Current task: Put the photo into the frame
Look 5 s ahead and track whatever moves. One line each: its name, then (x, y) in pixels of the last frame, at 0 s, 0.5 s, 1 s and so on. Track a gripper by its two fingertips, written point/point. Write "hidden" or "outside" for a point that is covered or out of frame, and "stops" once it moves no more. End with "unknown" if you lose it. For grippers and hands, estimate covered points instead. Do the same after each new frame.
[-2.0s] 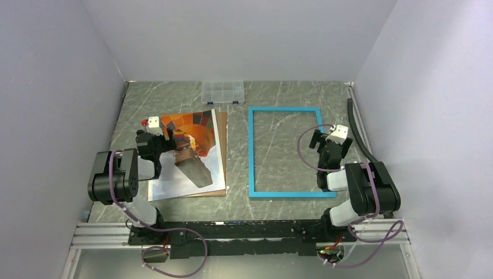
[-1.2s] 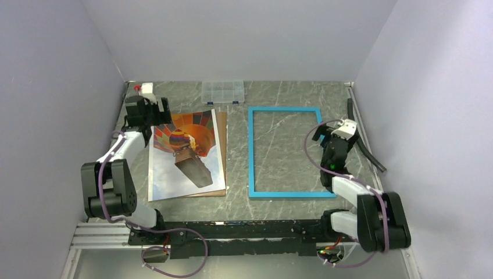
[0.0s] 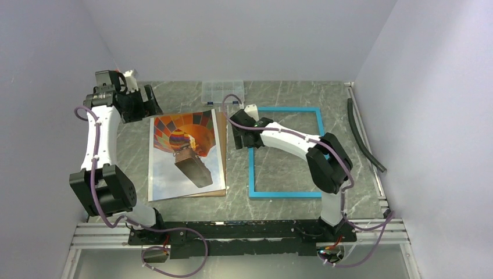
blue wooden picture frame: (289, 151) (289, 151) (285, 151) (277, 144) (254, 135) (243, 134) (243, 132) (250, 130) (260, 129) (262, 129) (265, 129)
robot's left gripper: (143, 118)/(162, 112) (146, 122)/(165, 117) (146, 121)/(165, 115) (153, 131)/(171, 126) (186, 131)/(202, 132) (204, 127)/(217, 129) (210, 121)/(224, 124) (227, 120)/(240, 124) (244, 116)/(256, 123) (238, 119)/(251, 127) (223, 119)/(236, 125)
robot's right gripper: (244, 144)/(264, 141) (243, 150)/(258, 148) (245, 149)/(250, 148) (237, 139)/(242, 139) (220, 119)/(225, 121) (219, 112)/(222, 115) (222, 104)/(226, 109) (233, 97)/(242, 107) (253, 95)/(265, 103) (262, 102)/(274, 107) (268, 102)/(283, 107)

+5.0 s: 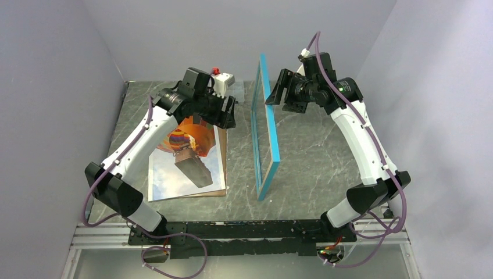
blue wooden picture frame: (266, 129) (272, 129) (281, 132) (282, 138) (279, 143) (276, 146) (276, 151) stops
robot's left gripper: (222, 119)/(235, 125) (224, 118)/(238, 124) (225, 120)/(238, 127) (216, 123)/(229, 130) (211, 124)/(225, 132) (210, 126)/(223, 134) (205, 128)/(219, 136) (196, 126)/(212, 133) (144, 126)/(164, 125) (130, 141)/(150, 139) (130, 147)/(147, 146)
robot's right gripper: (268, 102)/(283, 108) (278, 104)/(294, 112) (284, 107)/(297, 116) (301, 132)/(307, 134) (305, 149)/(311, 150) (311, 154)/(317, 154) (312, 159)/(320, 159) (296, 151)/(309, 150) (232, 144)/(247, 142) (236, 150)/(244, 148) (239, 152)/(246, 149)

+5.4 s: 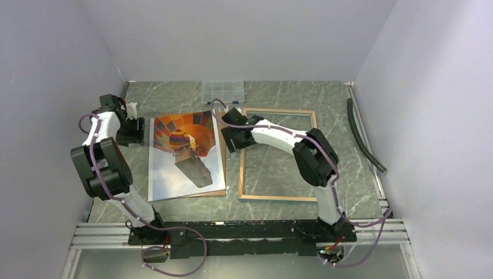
robot's left gripper: (129, 145)/(144, 145) (131, 150)/(141, 150) (134, 150)/(141, 150) (139, 147)/(144, 147) (140, 147)/(144, 147) (140, 147)/(144, 147) (140, 147)/(144, 147) (144, 144)/(147, 144) (146, 144)/(147, 144) (139, 150)/(141, 150) (142, 152)/(144, 152)
robot's right gripper: (233, 150)/(249, 144) (205, 126)/(224, 122) (209, 134)/(227, 132) (211, 135)/(228, 134) (213, 137)/(230, 135) (208, 138)/(224, 136) (206, 138)/(221, 137) (204, 133)/(217, 137) (197, 133)/(207, 140) (213, 135)/(229, 140) (213, 153)/(229, 158)

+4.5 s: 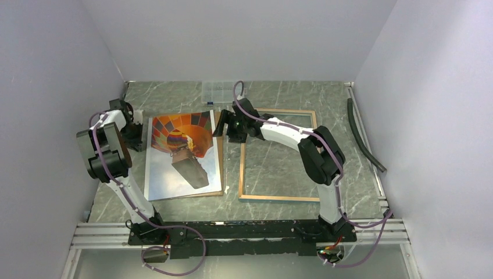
robot's left gripper: (139, 150)/(141, 150) (142, 152)/(144, 152) (149, 152)/(150, 152) (149, 152)/(150, 152) (149, 152)/(150, 152) (150, 152)/(151, 152) stops
robot's right gripper: (213, 136)/(229, 141) (213, 153)/(229, 158) (207, 154)/(223, 160) (207, 153)/(222, 159) (206, 150)/(221, 155) (201, 159)/(218, 159) (206, 151)/(225, 149) (215, 145)/(234, 145) (209, 144)/(226, 146) (209, 141)/(225, 143) (206, 144)/(221, 144)

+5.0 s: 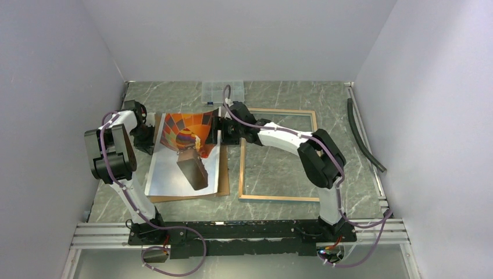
clear glazing sheet: (186, 153) (184, 149) (186, 150) (185, 150) (198, 147) (234, 140) (267, 136) (279, 137) (284, 138) (281, 138) (275, 137)
robot's left gripper: (152, 154)/(153, 154) (153, 153)/(153, 153) (151, 153)/(152, 153) (148, 153)/(149, 153) (148, 153)/(149, 153) (147, 153)/(151, 153) (141, 128)/(162, 130) (207, 126)/(223, 133) (233, 136)/(247, 142) (236, 143)/(245, 147) (233, 143)/(241, 146)
robot's right gripper: (205, 143)/(220, 144) (190, 136)/(200, 139) (202, 141)/(208, 144) (205, 139)/(207, 141) (217, 135)/(217, 136) (246, 126)/(246, 126) (286, 116)/(286, 116) (307, 128)/(307, 128) (308, 135)/(309, 135) (305, 136)/(305, 136) (297, 134)/(297, 135)

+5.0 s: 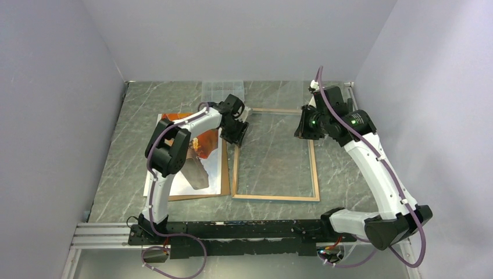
blue wooden picture frame: (275, 153) (275, 153) (275, 153) (275, 153) (275, 153) (275, 153) (271, 154) (258, 155) (246, 156) (242, 154) (242, 154)
hot-air balloon photo: (186, 153) (184, 153) (183, 153) (183, 153) (183, 153) (183, 153) (180, 154) (169, 156) (158, 157) (155, 160) (155, 160)
brown backing board: (189, 155) (186, 155) (186, 155) (186, 155) (186, 155) (186, 155) (182, 156) (172, 158) (163, 160) (158, 160) (158, 160)
clear glazing sheet: (274, 137) (266, 131) (265, 135) (269, 147) (271, 151) (272, 152) (269, 152) (259, 152) (249, 153) (247, 151) (246, 147)
robot's left gripper: (232, 143)/(240, 146) (211, 121)/(228, 124) (191, 122)/(209, 124) (198, 132)/(215, 135) (203, 136)/(219, 141) (205, 139)/(220, 144) (210, 137)/(226, 143) (221, 138)/(234, 143) (200, 138)/(213, 142) (190, 131)/(205, 134) (184, 144)/(196, 145)
robot's right gripper: (296, 134)/(297, 134) (287, 113)/(288, 113) (279, 135)/(279, 135) (290, 143)/(290, 143) (296, 145)/(296, 145) (300, 144)/(300, 144) (298, 142)/(299, 142) (284, 143)/(285, 143) (268, 143)/(269, 143) (265, 140)/(265, 140) (261, 132)/(262, 132)

